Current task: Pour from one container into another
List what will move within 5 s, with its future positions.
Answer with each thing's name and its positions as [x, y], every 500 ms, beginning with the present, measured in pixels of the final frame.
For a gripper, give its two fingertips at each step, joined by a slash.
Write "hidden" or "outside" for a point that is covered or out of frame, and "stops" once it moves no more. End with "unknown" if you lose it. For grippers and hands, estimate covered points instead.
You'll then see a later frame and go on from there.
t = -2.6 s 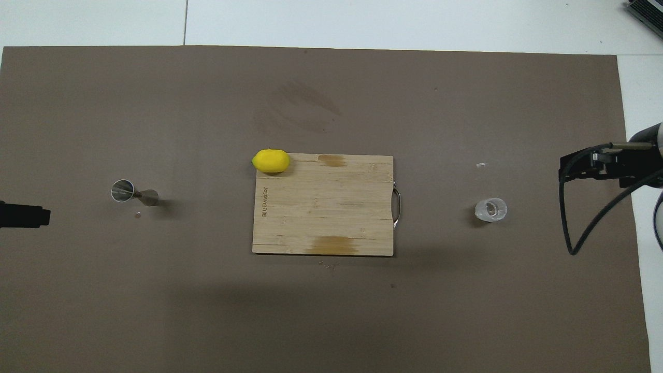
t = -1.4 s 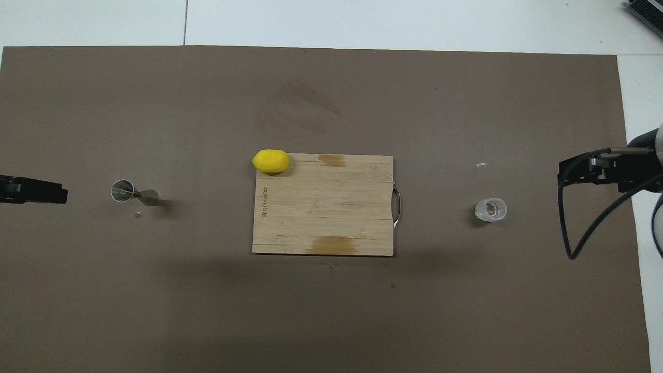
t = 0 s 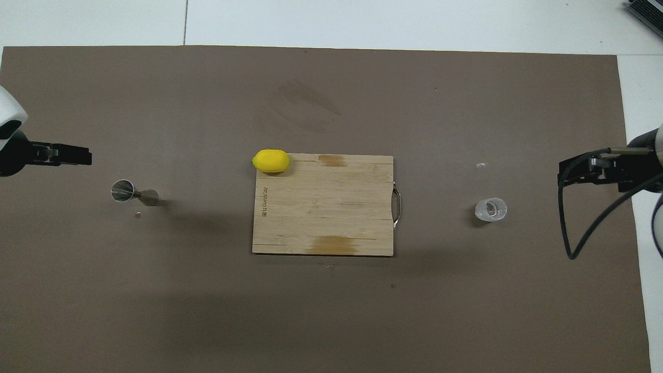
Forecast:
robot's left gripper: [88, 156]/[38, 155] [108, 170]/[59, 166] [105, 171]/[57, 169] [103, 180]/[68, 167] [91, 189]/[73, 162] [86, 194]/[81, 162] [102, 194]/[101, 160] [106, 192]/[103, 153] [112, 205]/[110, 166] [113, 208]/[111, 169] [115, 212]/[113, 174]

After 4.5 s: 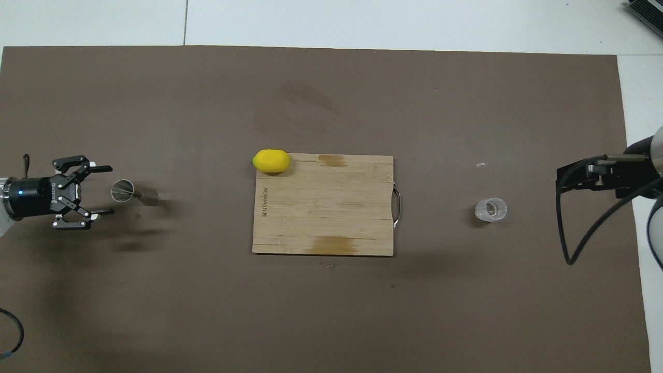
metal jigger: [134, 194] [134, 194] [134, 194] [134, 194] [134, 194] [133, 194] [133, 193] [134, 193] [148, 190] [200, 187] [262, 191]
robot's left gripper: [113, 208]/[111, 169] [115, 212]/[113, 174] [120, 215]/[119, 177] [121, 214]/[120, 176] [126, 209]/[124, 170] [130, 207]/[128, 171] [132, 199]/[130, 178] [131, 198]/[130, 177] [147, 195]/[148, 174] [194, 192]/[197, 169] [266, 197]/[267, 174]

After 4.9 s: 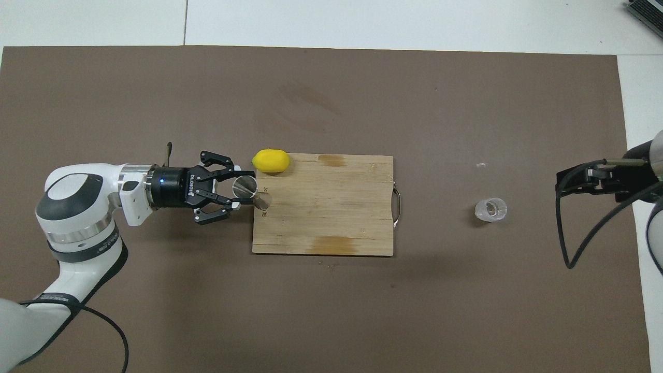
metal jigger: [250, 191] [300, 193] [345, 197] [353, 203] stops
robot's left gripper: [250, 197]/[251, 174] [318, 198]/[316, 175] [358, 204]/[351, 182] [365, 210]/[358, 189] [363, 211]/[356, 190] [357, 218]/[344, 182] [327, 219]/[315, 180] [247, 226]/[240, 186] [128, 225]/[127, 183] [35, 198]/[37, 151] [34, 183]/[20, 146]
robot's right gripper: [616, 196]/[560, 191] [617, 196]/[560, 191] [617, 196]/[560, 191] [617, 196]/[560, 191] [617, 196]/[561, 191] [616, 196]/[560, 191] [616, 196]/[560, 191] [632, 193]/[576, 185] [600, 195]/[558, 167] [552, 207]/[528, 172] [530, 218]/[514, 183]

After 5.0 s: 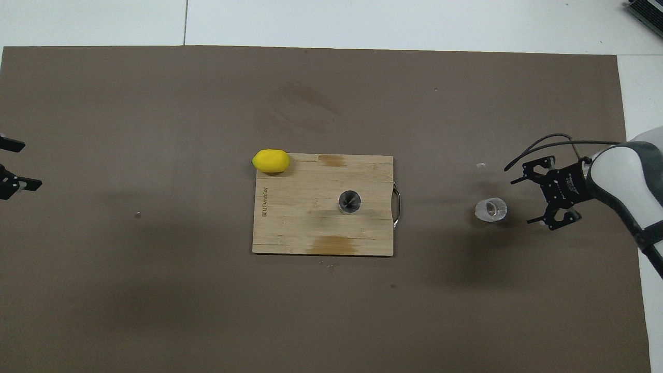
small clear glass: [491, 210] [491, 210] [491, 210] [490, 208] [472, 197] [427, 185] [398, 185] [393, 192] [397, 200] [400, 202] [395, 197]
robot's left gripper: [36, 182]/[20, 147] [40, 185]/[4, 157] [80, 220]/[22, 203] [85, 211]/[25, 200] [83, 188]/[26, 180] [78, 185]/[21, 179] [80, 180]/[24, 174] [88, 183]/[35, 178] stops
robot's right gripper: [529, 219]/[513, 184] [509, 227]/[497, 192] [497, 228]/[487, 195] [487, 219]/[482, 201] [473, 210]/[470, 191] [427, 196]/[426, 176] [400, 198]/[399, 177] [397, 203]/[393, 182] [404, 211]/[394, 191] [412, 208]/[398, 191] [405, 203]/[390, 187]

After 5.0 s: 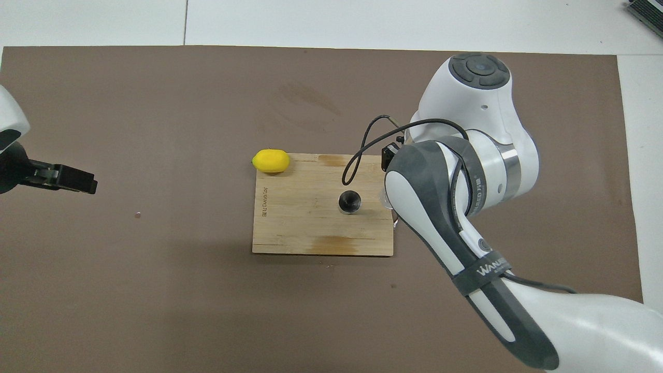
robot's left gripper: [92, 185]/[38, 179] [100, 178]/[47, 171] [92, 173]/[39, 166] stops
robot's right gripper: [406, 203]/[391, 187] [398, 208]/[382, 194] [387, 206]/[370, 194] [389, 199]/[372, 186] [387, 193]/[369, 181] [386, 190]/[367, 180] [384, 185]/[365, 176] [381, 182]/[361, 175] [380, 182]/[361, 175] [379, 186]/[360, 178] [388, 184]/[369, 175]

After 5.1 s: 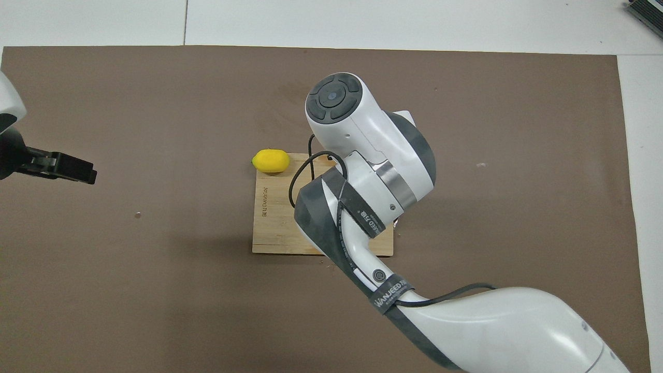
small clear glass: hidden hidden [450, 191] [486, 199] [517, 210] stops
robot's right gripper: [388, 185]/[369, 176] [398, 185]/[379, 174] [438, 190]/[420, 179] [492, 204]/[475, 193] [518, 213]/[503, 202] [515, 209]/[500, 199] [520, 213]/[503, 204] [538, 204]/[511, 191] [559, 184]/[527, 171] [571, 172]/[532, 157] [548, 171]/[501, 156]

